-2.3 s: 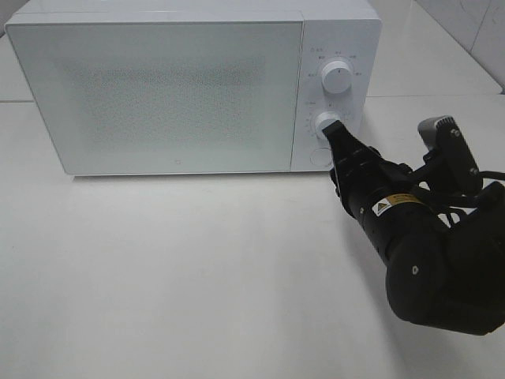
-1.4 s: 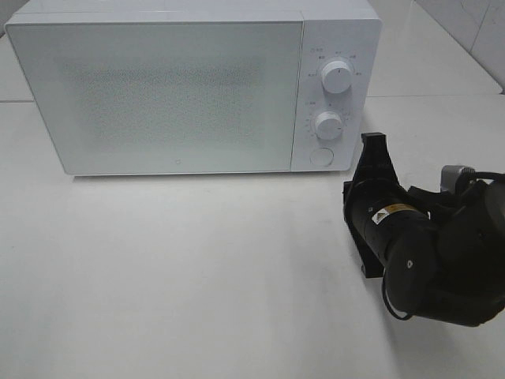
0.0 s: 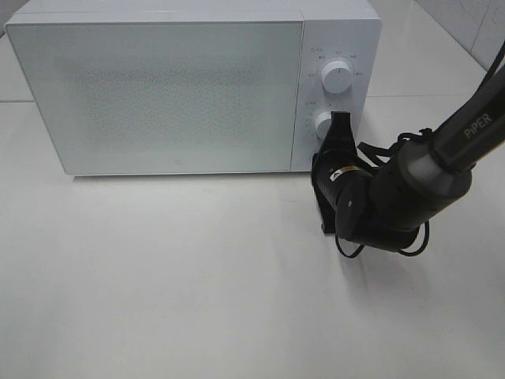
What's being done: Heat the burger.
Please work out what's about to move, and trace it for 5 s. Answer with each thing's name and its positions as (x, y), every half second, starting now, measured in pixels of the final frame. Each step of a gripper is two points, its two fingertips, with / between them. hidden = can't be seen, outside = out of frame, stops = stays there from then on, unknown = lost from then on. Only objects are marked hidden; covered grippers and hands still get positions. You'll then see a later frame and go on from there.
white microwave door: (160, 97) (160, 97) (160, 97) (155, 109) (131, 153) (124, 159) (116, 165) (112, 169) stops
right gripper: (325, 154)/(324, 162) (327, 153)/(325, 161) (323, 153)/(321, 161) (321, 152)/(319, 160) (321, 153)/(320, 161) (326, 154)/(325, 163) (330, 155)/(329, 165) (325, 158)/(330, 174) (306, 162)/(325, 194) (312, 190)/(338, 212) (330, 190)/(350, 211)

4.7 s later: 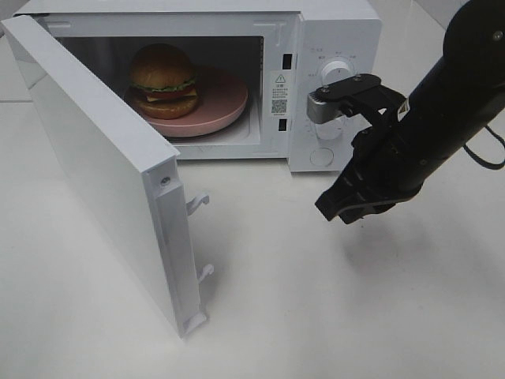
burger: (163, 81) (163, 81) (163, 81) (163, 81) (163, 81) (163, 81) (163, 81) (163, 81) (163, 81) (171, 80) (181, 77)
right gripper: (322, 207)/(347, 218) (335, 178)/(351, 206) (349, 150)/(355, 194) (308, 139)/(316, 181) (267, 128)/(276, 167) (237, 125)/(245, 161) (209, 122)/(216, 158) (209, 118)/(216, 150) (210, 113)/(216, 142) (210, 114)/(215, 139) (210, 117)/(213, 137)

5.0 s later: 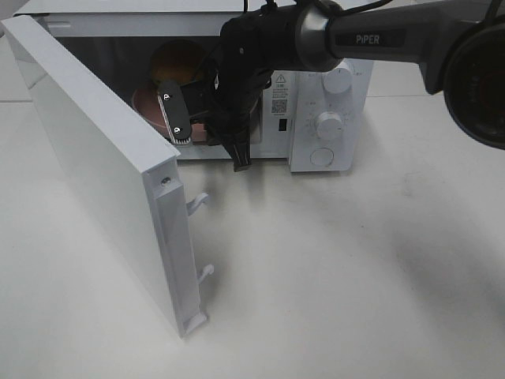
pink plate: (194, 106) (193, 120) (192, 123) (195, 125) (217, 141) (255, 162) (293, 184) (340, 200) (423, 194) (461, 180) (489, 170)
burger: (181, 77) (174, 92) (169, 93) (171, 94) (193, 110) (228, 125) (264, 140) (310, 150) (395, 137) hidden hidden
right gripper: (210, 117)/(213, 137) (219, 131)/(221, 147) (225, 135)/(227, 150) (235, 138)/(237, 152) (262, 161)/(265, 175) (302, 196)/(307, 211) (341, 232)/(348, 247) (389, 259)/(397, 275) (466, 257)/(473, 275) outside outside

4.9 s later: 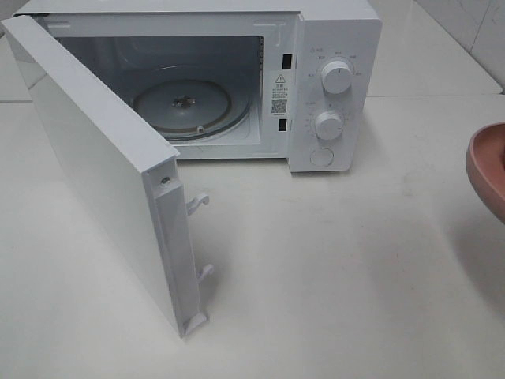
pink plate: (489, 170) hidden hidden hidden hidden (499, 311) (497, 298) (495, 285) stops
right gripper: outside outside outside outside (498, 316)/(483, 336) (489, 304)/(469, 324) outside outside outside outside outside

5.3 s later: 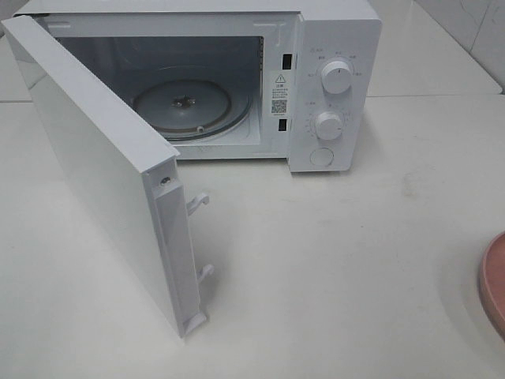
white microwave door: (112, 169) (112, 169) (112, 169) (112, 169) (112, 169) (112, 169) (112, 169) (113, 169) (114, 168) (118, 163) (137, 134)
left gripper: outside outside outside outside outside outside outside outside outside (62, 112)/(64, 120) (126, 98)/(128, 105)

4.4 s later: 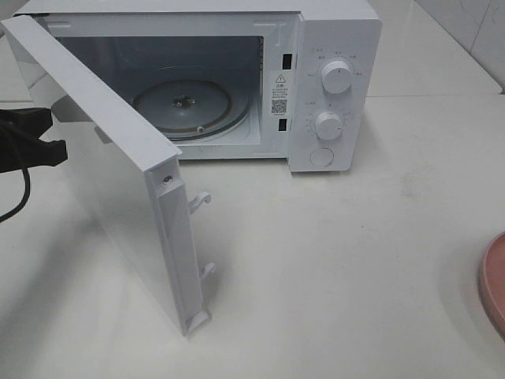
white microwave door: (114, 168) (133, 140) (153, 112) (160, 99) stops
left gripper: (50, 114)/(51, 122) (113, 101)/(115, 108) (177, 88)/(179, 94) (233, 84)/(236, 90) (266, 86)/(269, 92) (246, 145)/(252, 148) (205, 215)/(219, 218) (140, 267)/(157, 272) outside outside outside

